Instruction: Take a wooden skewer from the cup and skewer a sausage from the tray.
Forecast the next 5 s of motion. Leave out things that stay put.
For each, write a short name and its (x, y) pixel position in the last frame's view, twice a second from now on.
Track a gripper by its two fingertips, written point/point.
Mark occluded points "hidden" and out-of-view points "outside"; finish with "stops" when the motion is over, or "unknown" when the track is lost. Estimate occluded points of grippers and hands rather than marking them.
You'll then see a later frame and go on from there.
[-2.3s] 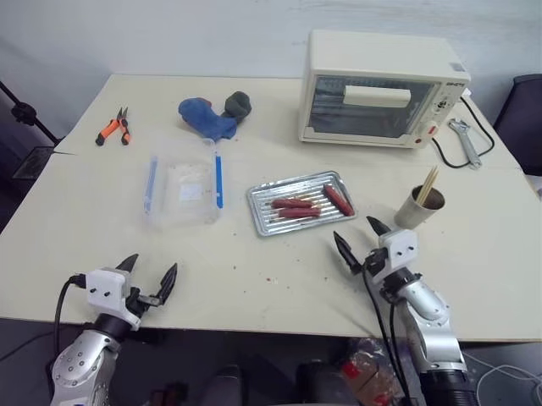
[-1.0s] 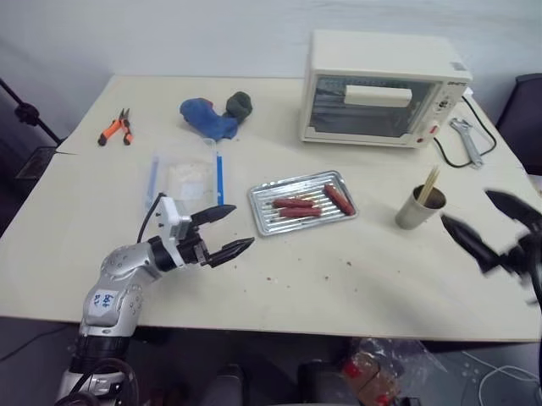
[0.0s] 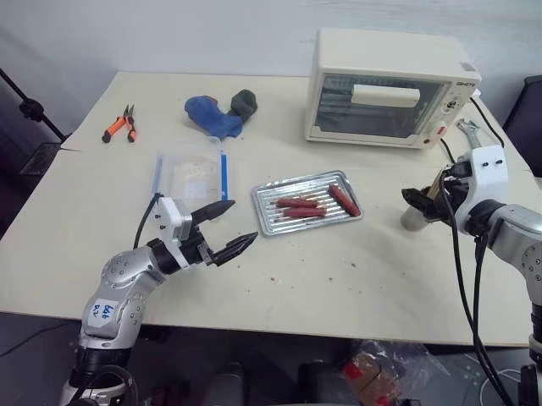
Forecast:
wooden skewer: (428, 196) (428, 196) (428, 196) (429, 195) (429, 150) (334, 139) (327, 148) (321, 156) (271, 179) (219, 201) (186, 214)
left gripper: (235, 201)/(258, 233) (236, 200)/(259, 231) (235, 199)/(258, 230) (236, 200)/(260, 229) (248, 198)/(269, 233) (284, 161)/(313, 193) (300, 159)/(318, 179) (316, 158)/(323, 164) (274, 176)/(278, 181) (225, 197)/(228, 202) (192, 211)/(196, 215)
right gripper: (402, 194)/(405, 189) (393, 194)/(394, 190) (399, 189)/(400, 185) (417, 195)/(415, 180) (427, 117)/(429, 112) (340, 108)/(341, 103) (332, 120)/(333, 115) (323, 131)/(325, 127) (336, 176)/(348, 168) (346, 211)/(367, 195) (346, 222)/(371, 196)

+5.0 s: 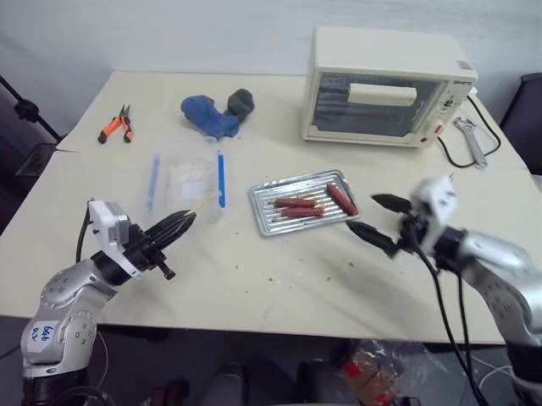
wooden skewer: (186, 214) (199, 218) (203, 222) (207, 222) (211, 220) (213, 222) (213, 238) (224, 249) (242, 252) (251, 253) (256, 254)
red sausage: (341, 200) (340, 199) (338, 199) (338, 199) (337, 198) (334, 198) (326, 202) (316, 226) (308, 243) (302, 246) (296, 250)
left gripper: (192, 211)/(196, 215) (206, 214)/(210, 218) (211, 217)/(215, 221) (215, 218)/(218, 221) (218, 217)/(221, 220) (220, 218)/(223, 222) (221, 233)/(225, 238) (233, 244)/(235, 251) (248, 248)/(249, 256) (256, 249)/(258, 256) (262, 249)/(263, 257)
right gripper: (346, 222)/(371, 196) (321, 202)/(343, 186) (315, 203)/(337, 190) (322, 211)/(343, 198) (329, 214)/(345, 203) (332, 211)/(342, 204) (335, 210)/(339, 202) (331, 230)/(330, 221) (323, 244)/(322, 236) (318, 247)/(316, 239) (313, 250)/(311, 242)

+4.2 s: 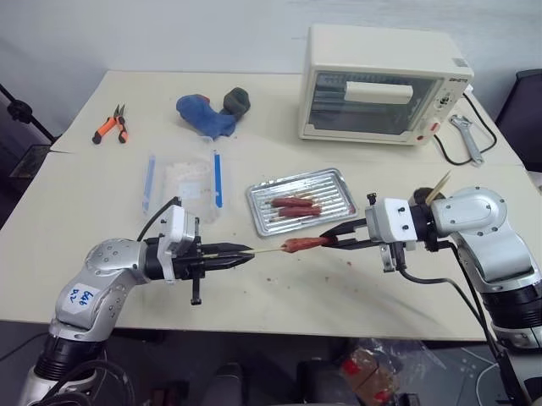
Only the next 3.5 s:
wooden skewer: (248, 252) (253, 253) (258, 254) (264, 254) (260, 252) (210, 215) (180, 178) (202, 194)
red sausage: (306, 244) (300, 247) (294, 251) (291, 252) (289, 248) (232, 203) (187, 163) (204, 181)
left gripper: (253, 249)/(255, 256) (259, 249)/(260, 257) (264, 249)/(265, 257) (269, 247)/(270, 256) (266, 246)/(267, 255) (213, 209)/(217, 216) (168, 163)/(180, 166) (173, 159)/(192, 162)
right gripper: (321, 245)/(319, 237) (316, 248)/(314, 240) (311, 251)/(309, 243) (309, 252)/(307, 242) (319, 270)/(310, 235) (342, 260)/(349, 212) (342, 250)/(365, 201) (338, 245)/(362, 195)

